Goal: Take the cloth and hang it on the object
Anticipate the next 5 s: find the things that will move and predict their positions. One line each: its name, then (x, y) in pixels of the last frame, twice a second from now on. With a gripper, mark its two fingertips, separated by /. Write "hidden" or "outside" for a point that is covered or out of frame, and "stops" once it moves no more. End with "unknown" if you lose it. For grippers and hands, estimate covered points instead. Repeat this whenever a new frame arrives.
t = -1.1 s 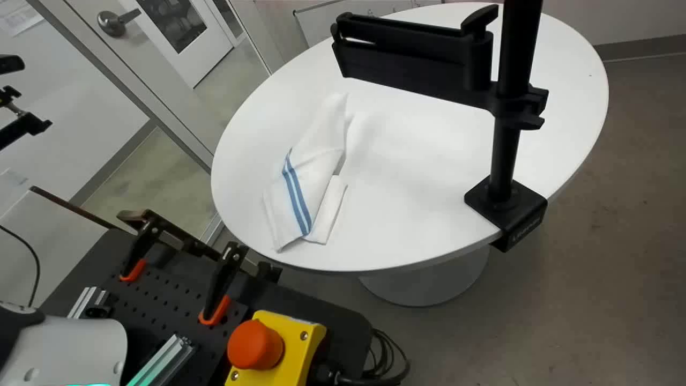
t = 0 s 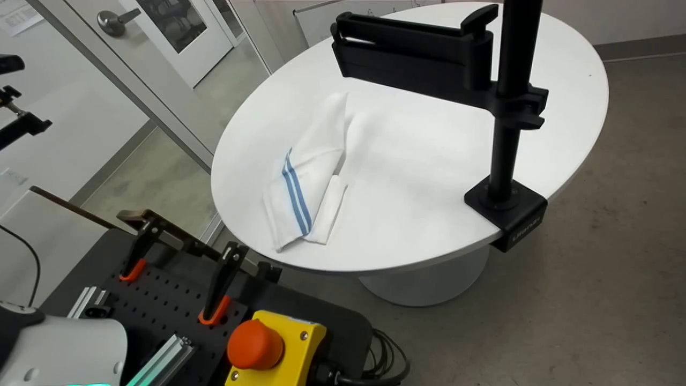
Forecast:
white cloth with blue stripes: (311, 177) (311, 177) (311, 177) (311, 177) (311, 177) (311, 177) (311, 177) (312, 177) (313, 178) (314, 142) (276, 104)
gripper: outside (198, 30)/(142, 35) (245, 83)/(194, 91) (289, 102)/(246, 115) (307, 121)/(269, 134) (321, 132)/(286, 144) (323, 137)/(291, 149) (317, 144)/(303, 149) (315, 152)/(314, 153) (298, 102)/(297, 103) (249, 60)/(248, 60)

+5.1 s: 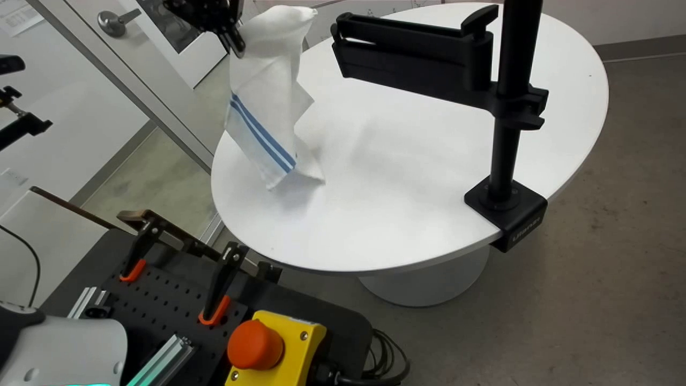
white cloth with blue stripes: (270, 99) (229, 73) (218, 56) (248, 45) (296, 38) (344, 38) (370, 46) (376, 53) (379, 59) (379, 62) (379, 66)
gripper: (241, 54)/(241, 54) outside outside outside outside outside outside outside outside outside outside

